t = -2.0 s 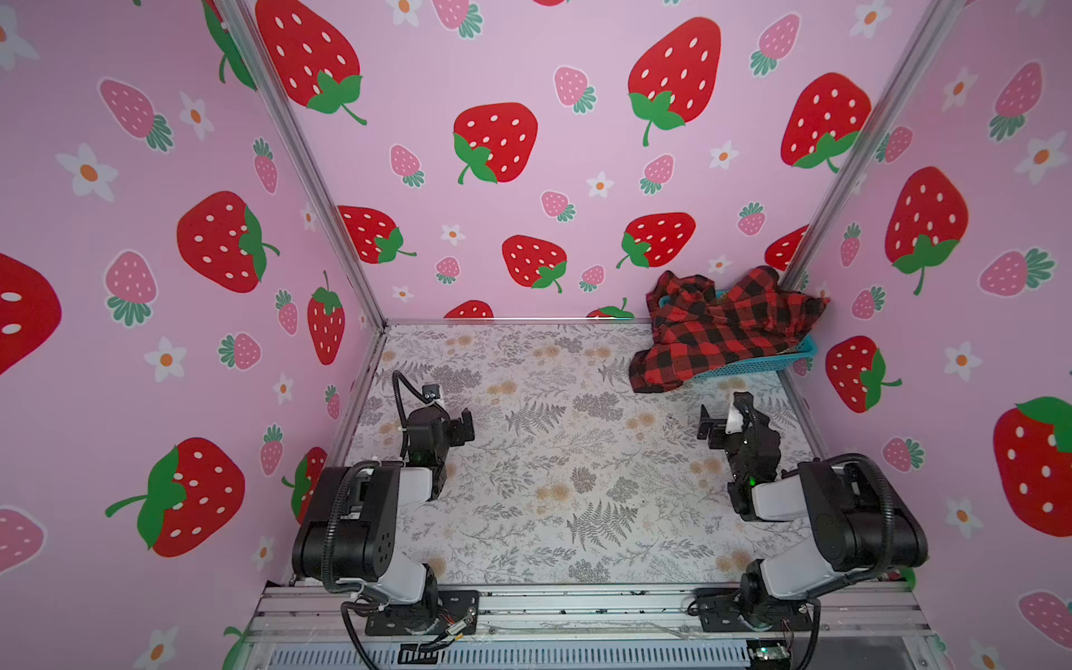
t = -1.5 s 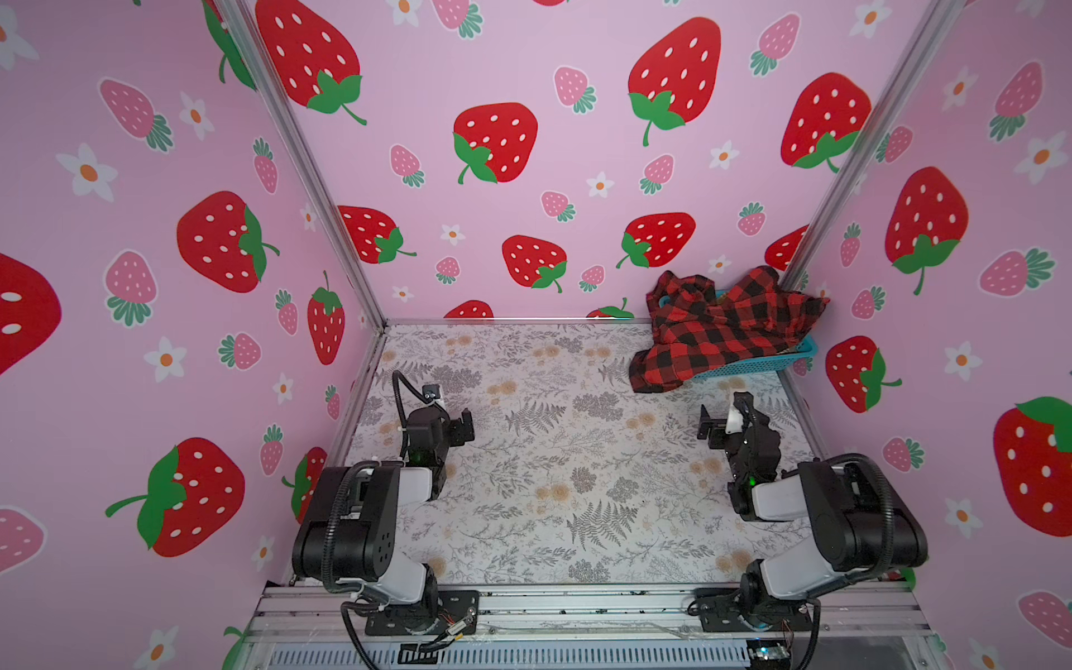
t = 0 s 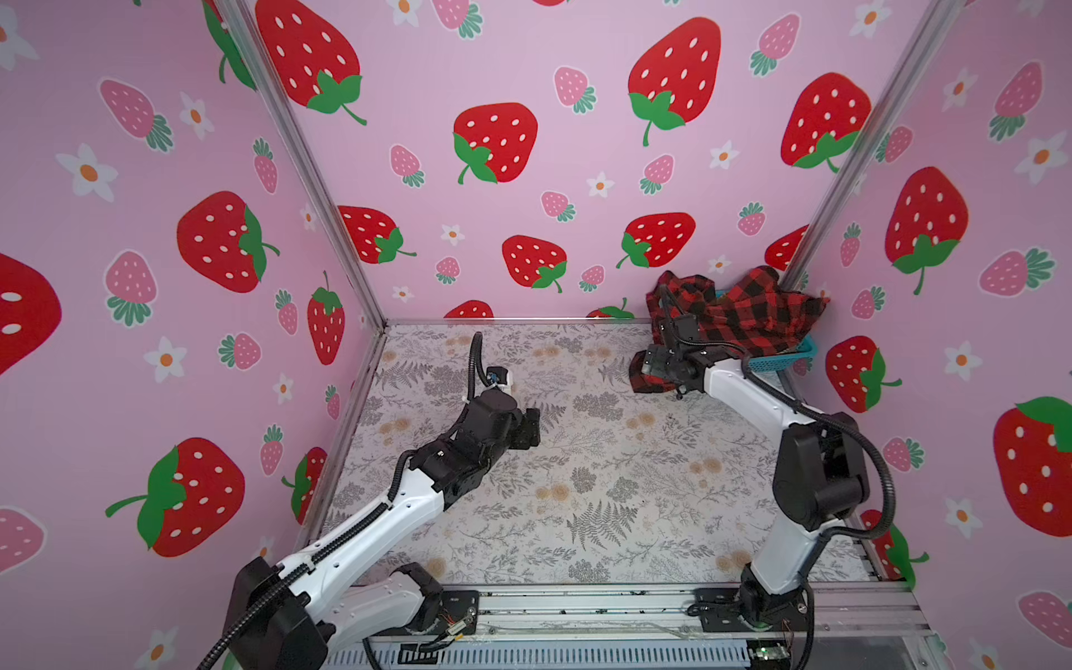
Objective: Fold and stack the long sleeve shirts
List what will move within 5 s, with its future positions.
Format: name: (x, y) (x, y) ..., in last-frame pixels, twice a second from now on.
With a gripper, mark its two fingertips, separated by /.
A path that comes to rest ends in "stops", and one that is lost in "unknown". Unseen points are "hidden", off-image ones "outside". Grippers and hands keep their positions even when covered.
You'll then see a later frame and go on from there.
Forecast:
red and black plaid shirt: (724, 327) (724, 327) (724, 327) (724, 327) (724, 327) (724, 328) (722, 328) (700, 332) (604, 362) (556, 432) (555, 437)
robot's left gripper: (503, 411)/(538, 411) (512, 421)/(544, 421) (511, 412)/(544, 411) (501, 415)/(542, 413) (505, 422)/(544, 421) (504, 420)/(543, 420) (505, 424)/(544, 423) (504, 421)/(541, 420) (467, 392)/(506, 382) (447, 428)/(487, 412) (449, 443)/(481, 416)
robot's right gripper: (652, 360)/(688, 370) (664, 370)/(669, 371) (632, 338)/(633, 338) (674, 361)/(706, 370) (678, 353)/(700, 361) (677, 355)/(703, 366) (686, 372)/(706, 380) (681, 367)/(682, 367) (584, 323)/(585, 322) (629, 412)/(644, 410) (547, 430)/(581, 415)

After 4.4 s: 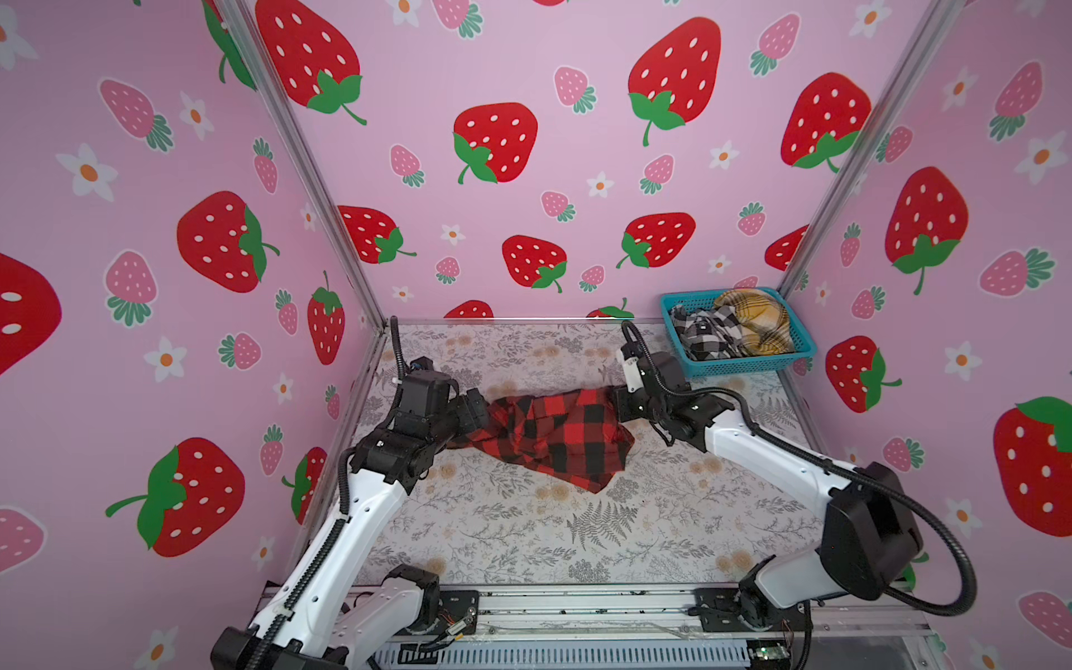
red and black plaid shirt: (556, 430) (555, 436) (554, 441) (554, 445) (554, 436) (537, 382) (531, 357) (553, 414) (555, 415) (557, 414) (564, 404)
robot's left gripper: (442, 416)/(483, 399) (454, 443)/(489, 419) (447, 472)/(472, 439) (459, 467)/(479, 434) (480, 446)/(481, 445) (433, 317)/(434, 316) (428, 459)/(451, 424) (458, 457)/(482, 426) (478, 497)/(503, 466) (500, 437)/(500, 436) (603, 310)/(625, 298)
robot's right gripper: (609, 392)/(616, 391) (579, 423)/(615, 413) (544, 449)/(545, 449) (594, 439)/(595, 439) (603, 428)/(604, 428) (577, 297)/(578, 297) (579, 392)/(580, 391) (602, 473)/(619, 462) (618, 481)/(650, 467) (637, 469)/(639, 469) (621, 476)/(622, 475)

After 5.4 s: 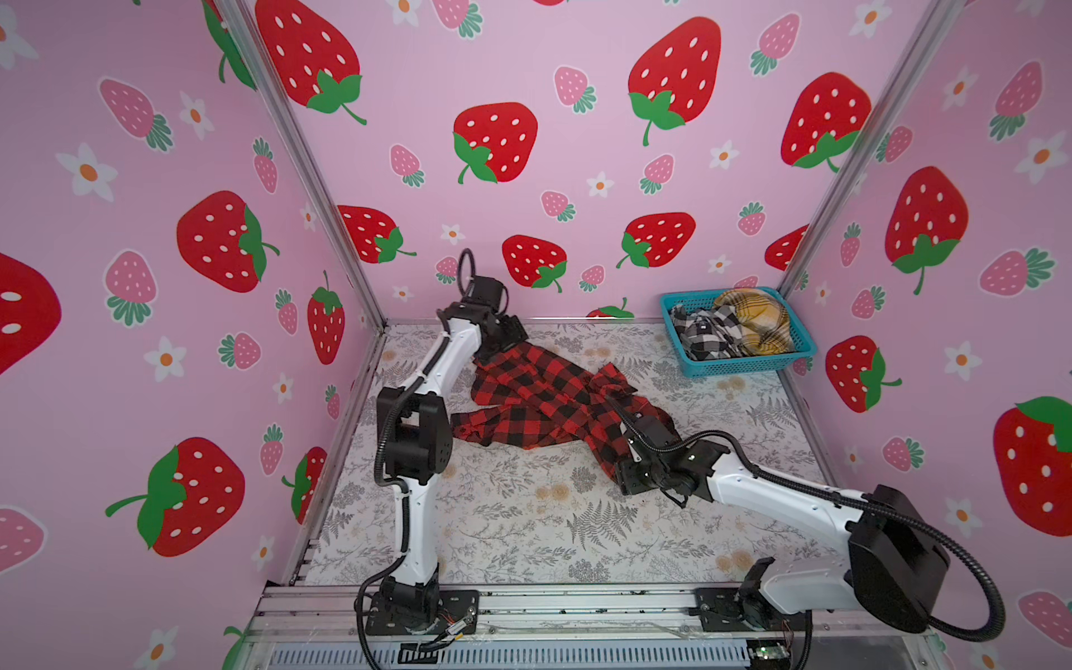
robot's left gripper: (501, 356)/(528, 339) (506, 354)/(526, 342) (495, 413)/(512, 401) (482, 446)/(509, 428) (497, 374)/(514, 367) (496, 364)/(518, 355) (498, 371)/(515, 363) (500, 370)/(506, 367) (500, 367)/(510, 362) (504, 364)/(505, 364) (483, 350)/(483, 350)
robot's right gripper: (616, 476)/(641, 469) (609, 456)/(615, 456) (617, 451)/(635, 450) (623, 461)/(629, 460) (641, 468)/(642, 468) (643, 467)/(644, 467) (644, 468)/(645, 468) (645, 469)/(646, 469) (645, 469)/(646, 469) (645, 469)/(646, 469) (644, 450)/(645, 450)

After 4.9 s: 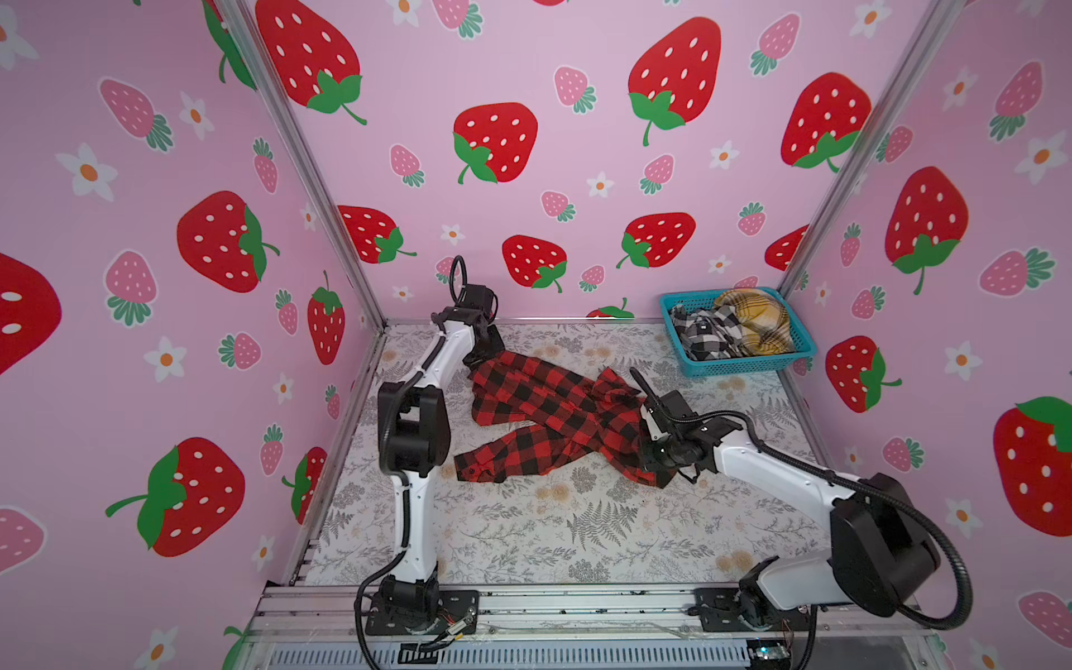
red and black plaid shirt: (561, 417) (550, 418) (532, 370) (525, 362) (521, 388) (496, 330) (526, 346) (524, 330) (522, 314) (522, 341) (525, 389)
robot's left gripper: (489, 355)/(489, 355) (429, 400)/(430, 400) (381, 267)/(381, 267) (407, 386)/(407, 386) (451, 477)/(451, 477) (395, 250)/(395, 249) (407, 397)/(407, 397) (426, 489)/(426, 489) (368, 333)/(368, 333) (394, 422)/(394, 422) (432, 505)/(432, 504)
robot's right gripper: (645, 457)/(646, 457) (632, 423)/(633, 423) (630, 241)/(630, 241) (656, 352)/(657, 352) (647, 453)/(648, 453) (627, 263)/(627, 263) (659, 371)/(660, 372) (652, 457)/(653, 457) (617, 286)/(618, 286) (648, 374)/(648, 374) (662, 453)/(663, 453)

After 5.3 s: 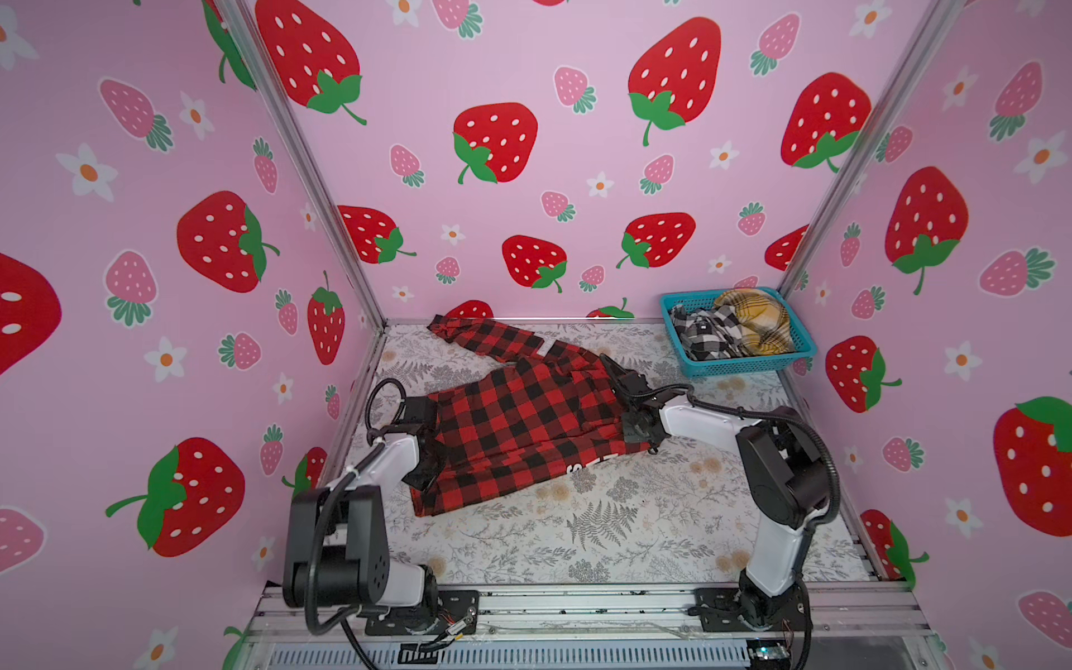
red and black plaid shirt: (526, 415) (528, 392) (536, 407) stops
robot's left gripper: (431, 474)/(431, 474) (441, 398)/(441, 398) (430, 489)/(430, 489) (421, 459)/(421, 459) (430, 437)/(430, 437) (422, 432)/(437, 413) (452, 453)/(452, 453) stops
robot's right gripper: (646, 428)/(646, 428) (651, 412)/(652, 412) (661, 454)/(661, 454) (651, 421)/(652, 421) (641, 422)/(641, 422) (632, 399)/(662, 398) (625, 374)/(641, 376) (627, 383)/(627, 383) (628, 377)/(629, 377) (628, 396)/(640, 399) (634, 409)/(634, 409)

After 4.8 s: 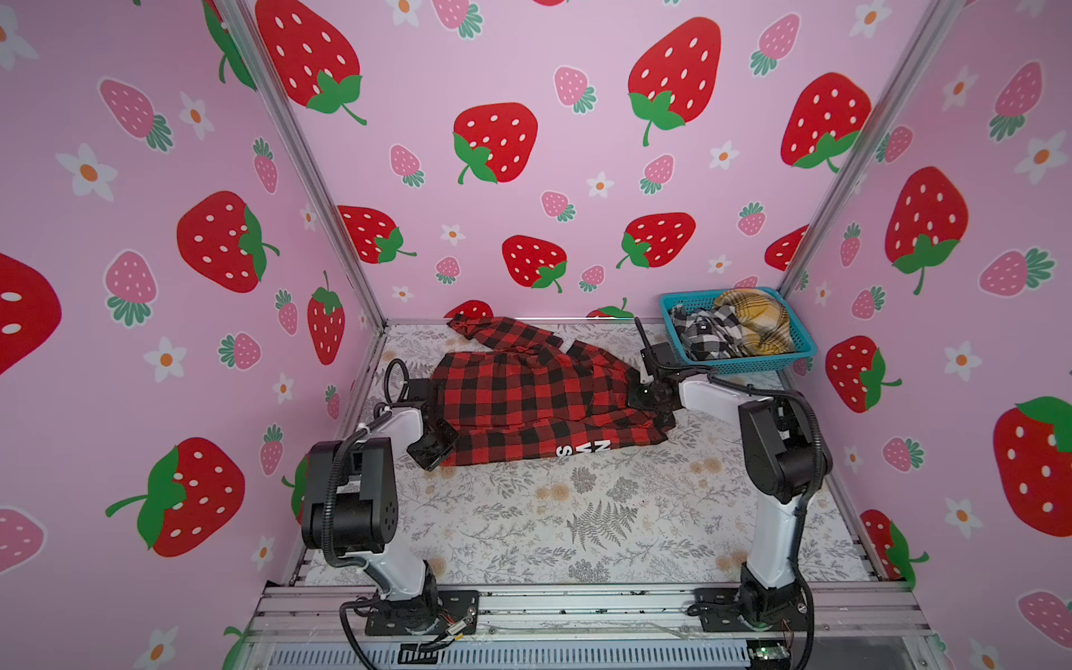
robot's right gripper: (632, 399)/(632, 399) (634, 445)/(640, 445) (619, 371)/(637, 373) (626, 378)/(627, 378) (631, 336)/(632, 336) (621, 361)/(639, 362) (620, 363)/(635, 365) (631, 376)/(632, 377) (623, 382)/(638, 383) (625, 376)/(639, 378) (629, 384)/(630, 384)

